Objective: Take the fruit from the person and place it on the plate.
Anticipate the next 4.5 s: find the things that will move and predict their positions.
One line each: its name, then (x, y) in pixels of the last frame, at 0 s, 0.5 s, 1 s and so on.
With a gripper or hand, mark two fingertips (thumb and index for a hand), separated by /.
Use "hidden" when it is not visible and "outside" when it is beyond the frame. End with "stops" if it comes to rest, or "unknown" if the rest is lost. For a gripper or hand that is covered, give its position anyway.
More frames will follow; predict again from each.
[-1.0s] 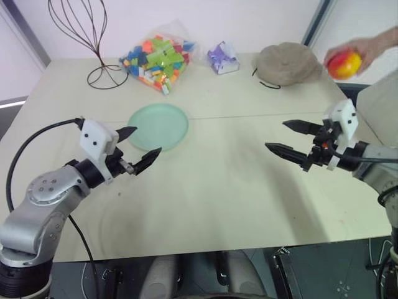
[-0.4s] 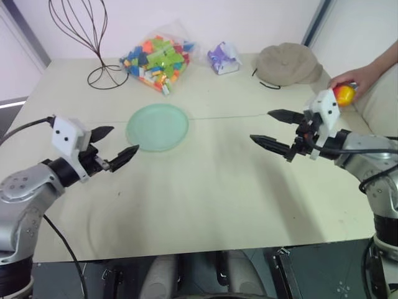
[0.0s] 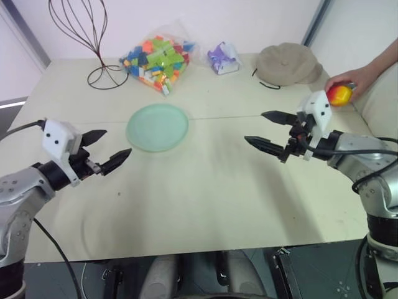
red and yellow apple: (339, 95) (318, 85) (221, 49) (220, 54) (221, 54) (222, 53) (222, 52) (209, 67) (186, 92) (163, 118)
left gripper: (107, 131)/(132, 148) (108, 128)/(134, 146) (110, 127)/(137, 145) (115, 128)/(141, 146) (116, 127)/(143, 145) (116, 126)/(143, 144) (116, 126)/(144, 144) (113, 126)/(141, 144) (107, 126)/(136, 144) (101, 126)/(131, 143)
right gripper: (261, 114)/(244, 137) (261, 117)/(244, 140) (259, 110)/(240, 131) (256, 79)/(230, 89) (250, 65)/(222, 72) (243, 57)/(213, 63) (235, 49)/(205, 55) (218, 61)/(190, 68) (194, 85)/(168, 95) (169, 109)/(146, 121)
human hand: (350, 102)/(325, 91) (331, 88)/(303, 81) (223, 35)/(195, 58) (222, 44)/(191, 64) (225, 45)/(191, 67) (227, 44)/(191, 68) (229, 44)/(190, 69) outside outside outside

